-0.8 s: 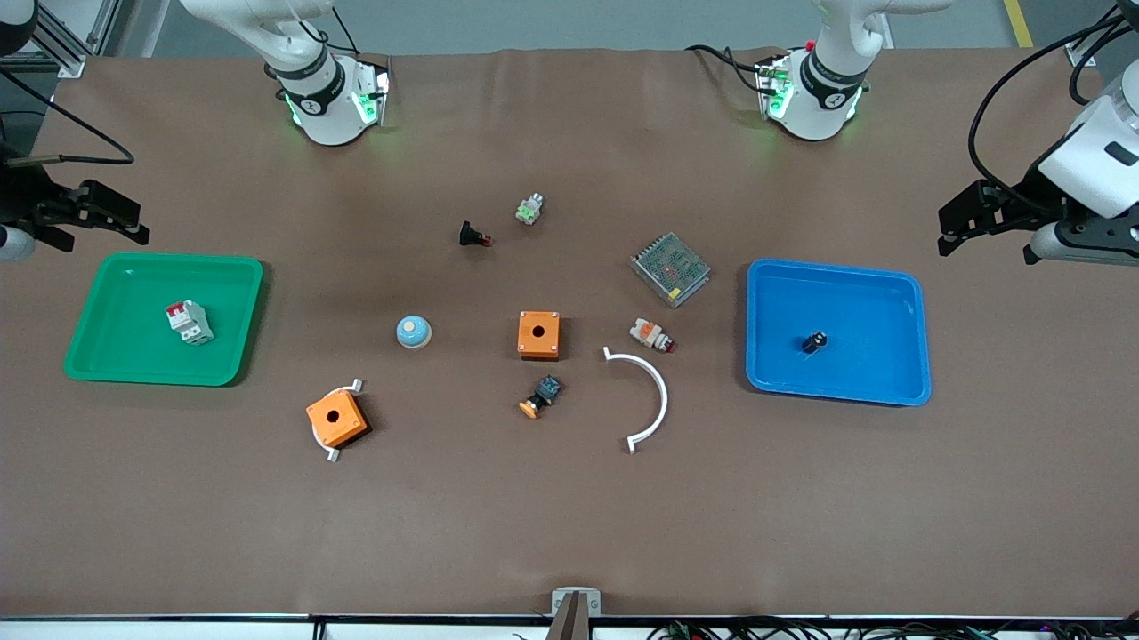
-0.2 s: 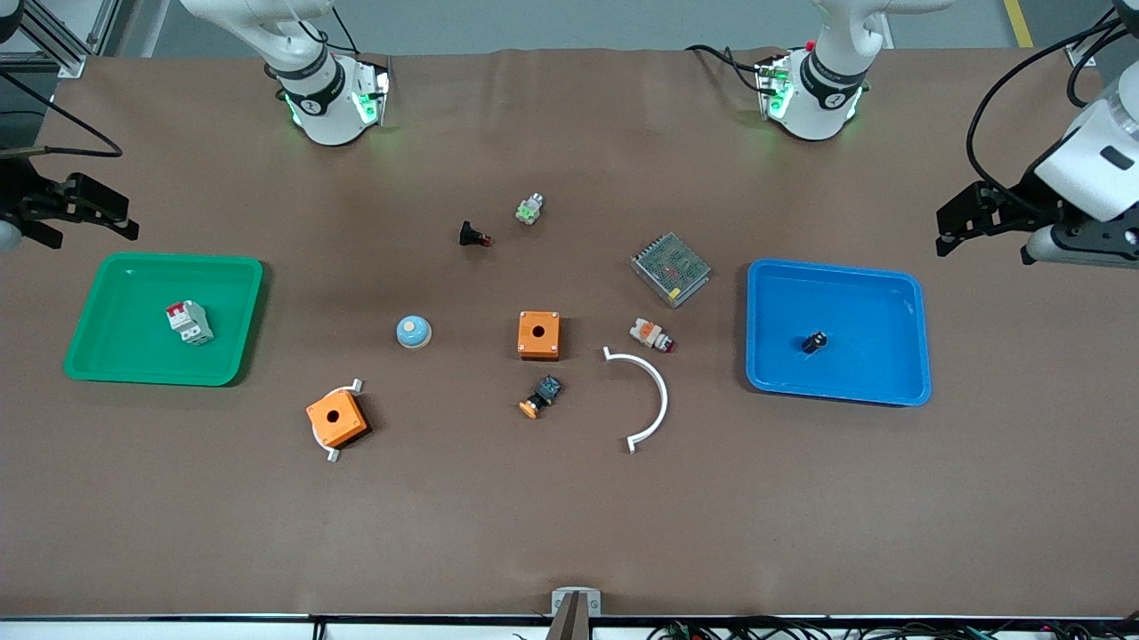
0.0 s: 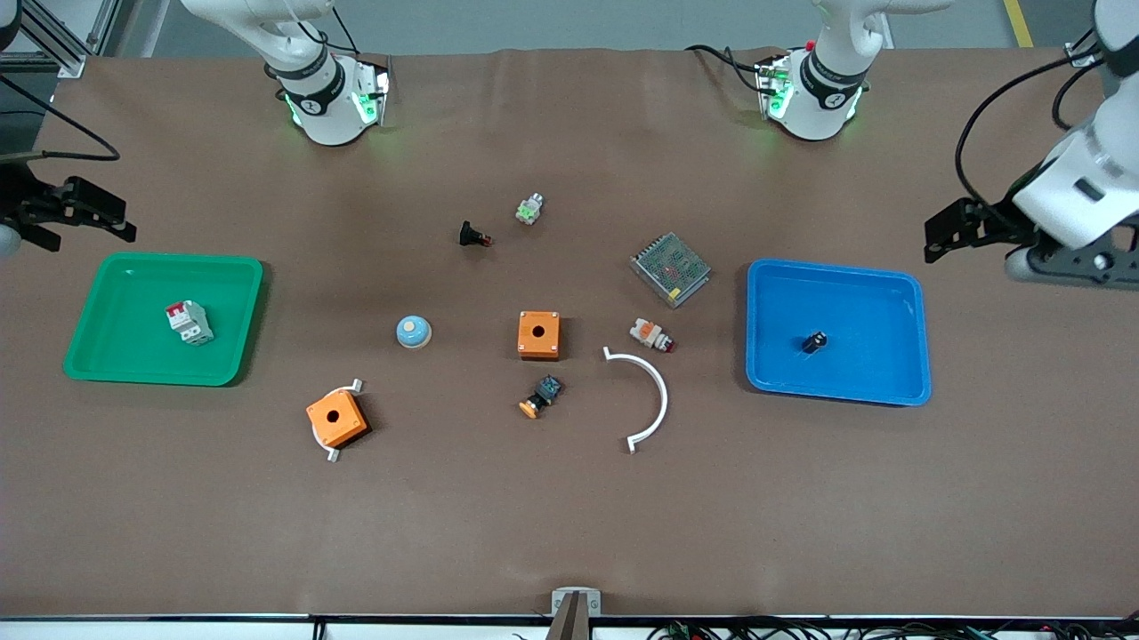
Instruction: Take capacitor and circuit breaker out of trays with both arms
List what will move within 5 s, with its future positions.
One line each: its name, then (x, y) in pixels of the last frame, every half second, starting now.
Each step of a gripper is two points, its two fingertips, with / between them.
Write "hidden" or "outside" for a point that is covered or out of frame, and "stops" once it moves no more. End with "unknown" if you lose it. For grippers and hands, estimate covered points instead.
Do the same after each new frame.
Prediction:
white and red circuit breaker: (189, 322) (189, 322) (189, 322) (189, 322) (189, 322) (186, 323) (176, 324) (262, 323) (365, 322) (443, 336) (453, 354)
small black capacitor: (813, 341) (813, 341) (813, 341) hidden hidden hidden hidden hidden hidden (611, 393) hidden
robot's left gripper: (930, 257)/(1005, 264) (884, 293)/(947, 299) (835, 330)/(889, 336) (803, 340)/(851, 346) (790, 339)/(833, 346) (800, 339)/(818, 342) (803, 350)/(820, 353) (735, 371)/(753, 370) (648, 391)/(664, 385) (608, 398)/(623, 391) (600, 406)/(620, 396)
robot's right gripper: (63, 245)/(132, 236) (77, 295)/(139, 280) (123, 317)/(177, 299) (147, 330)/(196, 313) (156, 333)/(202, 317) (175, 332)/(197, 323) (168, 330)/(188, 322) (218, 316)/(241, 311) (366, 305)/(389, 305) (437, 339)/(458, 341) (446, 357)/(466, 359)

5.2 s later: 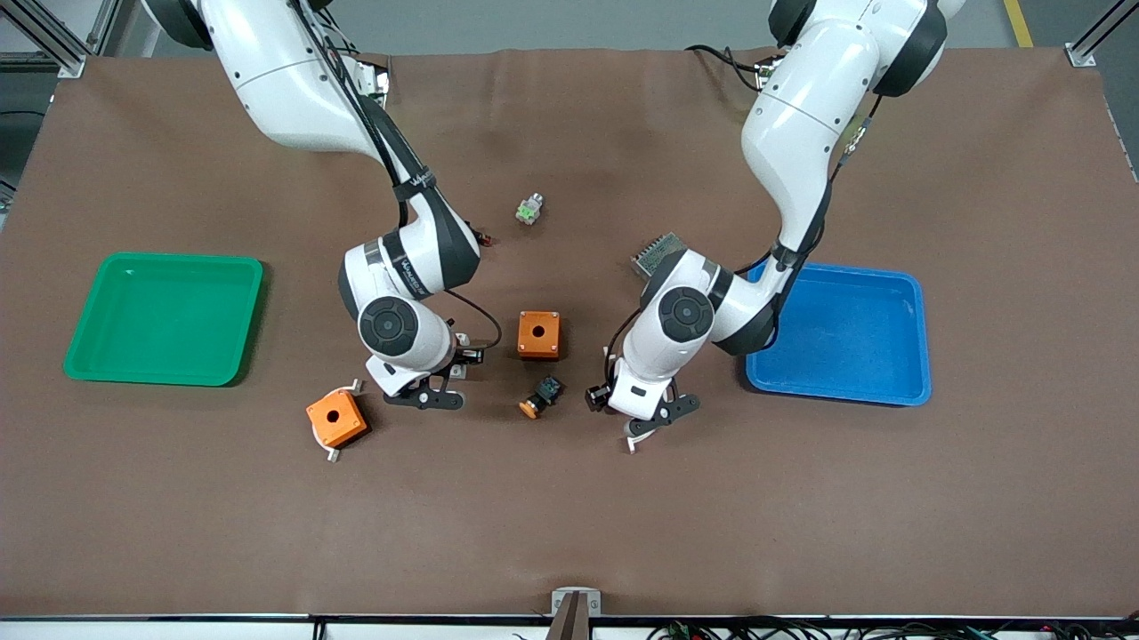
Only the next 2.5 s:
robot's left gripper: (596, 407)/(623, 395) (603, 424)/(647, 405) (712, 398)/(765, 379) (844, 368)/(906, 358) (926, 315)/(993, 312) (931, 267)/(1002, 267)
robot's right gripper: (446, 358)/(466, 359) (447, 362)/(467, 364) (396, 356)/(447, 363) (192, 320)/(254, 318) (79, 287)/(148, 284) (74, 268)/(141, 265)

